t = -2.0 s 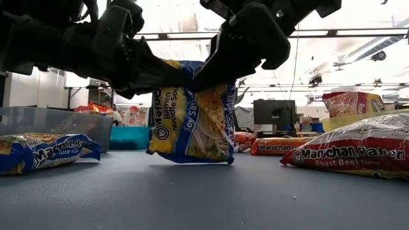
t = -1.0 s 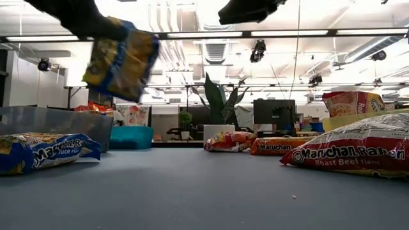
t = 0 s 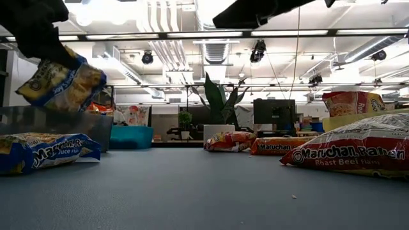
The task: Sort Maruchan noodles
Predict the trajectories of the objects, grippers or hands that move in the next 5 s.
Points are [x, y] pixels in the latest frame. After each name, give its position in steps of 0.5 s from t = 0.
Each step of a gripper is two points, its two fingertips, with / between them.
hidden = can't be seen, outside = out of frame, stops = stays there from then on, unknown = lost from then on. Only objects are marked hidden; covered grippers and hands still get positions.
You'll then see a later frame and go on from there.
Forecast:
blue soy sauce ramen packet: [62, 83] [60, 100] [60, 111] [61, 110] [59, 131] [59, 131] [59, 131] [59, 131] [59, 131] [58, 131] [50, 125]
robot's left gripper: [76, 69]/[77, 68] [75, 89]/[76, 88] [71, 99]/[74, 99] [75, 82]/[80, 80] [90, 55]/[93, 51] [76, 81]/[73, 81] [82, 93]/[77, 95] [82, 109]/[77, 110] [77, 120]/[71, 121] [74, 126]/[71, 127] [61, 108]/[61, 108]
robot's right gripper: [214, 22]/[216, 26] [214, 23]/[215, 27] [214, 23]/[215, 26] [214, 24]/[216, 27] [217, 30]/[218, 32] [216, 29]/[217, 30] [216, 32]/[217, 32] stops

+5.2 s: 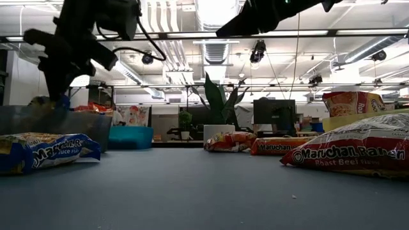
blue soy sauce ramen packet: [42, 119] [14, 106] [6, 103] [4, 113] [4, 116] [6, 112] hidden hidden hidden hidden hidden
red and yellow ramen packet: [230, 142] [230, 142] [230, 142] [230, 142] [230, 142] [230, 142] [230, 142] [230, 142] [229, 142] [223, 143] [209, 143]
robot's left gripper: [53, 100]/[53, 100] [21, 85]/[21, 85] [9, 83]/[9, 83] outside [1, 93]/outside outside [91, 22]/[83, 12] [119, 58]/[112, 59] [126, 67]/[122, 71] [127, 69]/[125, 73] [144, 62]/[143, 64]
robot's right gripper: [216, 34]/[217, 34] [217, 35]/[218, 36] [218, 36]/[218, 37] [218, 37]/[219, 37] [218, 37]/[219, 37] [218, 37]/[219, 38] [217, 35]/[220, 40] [226, 85]/[235, 91] [240, 140]/[250, 136] [237, 141]/[241, 139] [217, 137]/[217, 137]

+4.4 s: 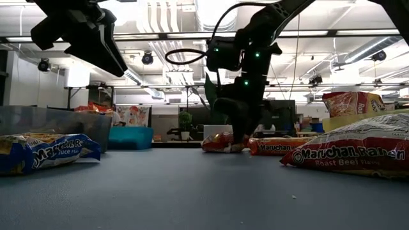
red and yellow ramen packet: [226, 142] [212, 143] [197, 144] [185, 144] [184, 144] [185, 141] [187, 136] [189, 131] [218, 84] [310, 34] [357, 67]
robot's left gripper: [125, 70]/[122, 74] [140, 61]/[139, 63] [164, 87]/[163, 90] [165, 118]/[163, 120] [157, 139]/[156, 141] [156, 146]/[156, 148] [163, 158]/[164, 161] [158, 145]/[158, 147] [150, 85]/[147, 82] [164, 25]/[161, 17] [164, 28]/[162, 21]
robot's right gripper: [237, 141]/[244, 139] [222, 140]/[223, 140] [211, 128]/[213, 132] [233, 111]/[238, 121] [213, 121]/[228, 133] [200, 121]/[215, 144] [188, 111]/[199, 134] [192, 111]/[196, 121] [206, 67]/[206, 77] outside/[298, 6] [372, 38]/[362, 44]

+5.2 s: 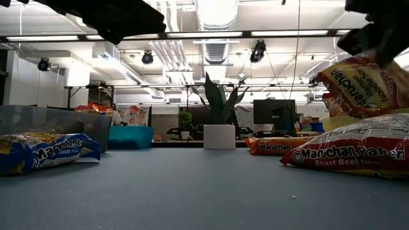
red and yellow ramen packet: [369, 88] [370, 95] [370, 102] [371, 109] [369, 114] [372, 120] stops
robot's right gripper: [380, 65]/[369, 69] [386, 80]/[376, 82] [389, 94]/[380, 94] [393, 103]/[383, 102] [387, 103]/[375, 102] [376, 86]/[362, 87] [377, 94]/[373, 94] [387, 105]/[376, 105] [388, 117]/[378, 116] [390, 134]/[389, 134] [366, 99]/[366, 99]

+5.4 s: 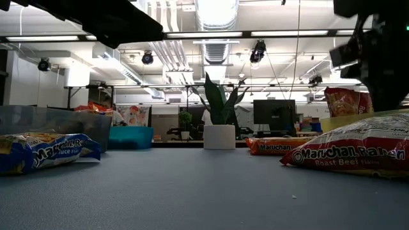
blue soy sauce ramen packet: [43, 153] [43, 153] [43, 153] [43, 153] [43, 154] [43, 154] [53, 152] [60, 153] stops
robot's left gripper: [162, 36]/[161, 31] [161, 37]/[160, 30] [75, 86]/[72, 77] [70, 106]/[75, 110] [78, 132]/[85, 143] [81, 139]/[85, 146] [102, 130]/[102, 130] [106, 120]/[106, 123] [104, 49]/[100, 49] [38, 69]/[36, 69] [4, 128]/[4, 128]
robot's right gripper: [385, 119]/[385, 119] [376, 106]/[376, 106] [292, 48]/[292, 48] [257, 11]/[257, 11] [261, 15]/[261, 15] [261, 16]/[261, 16] [261, 16]/[261, 16] [261, 16]/[261, 16] [255, 7]/[255, 7] [233, 37]/[233, 37] [177, 76]/[177, 76]

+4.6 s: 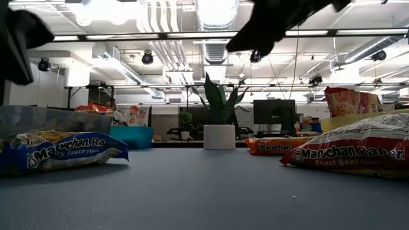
blue soy sauce ramen packet: [60, 153] [60, 153] [56, 152] [52, 151] [48, 145] [47, 143] [53, 145] [66, 147] [79, 149] stops
robot's left gripper: [28, 83]/[28, 83] outside outside outside outside outside [10, 87]/outside [92, 3]/outside [91, 9]/[91, 7] [85, 54]/[83, 51] [79, 94]/[76, 93]
robot's right gripper: [227, 48]/[227, 48] [165, 86]/[166, 86] [126, 105]/[133, 114] [93, 116]/[112, 140] [51, 113]/[66, 145] [56, 120]/[64, 138] [65, 114]/[70, 127] [92, 68]/[95, 77] [121, 57]/[121, 58] [174, 108]/[174, 108] [157, 113]/[159, 116]

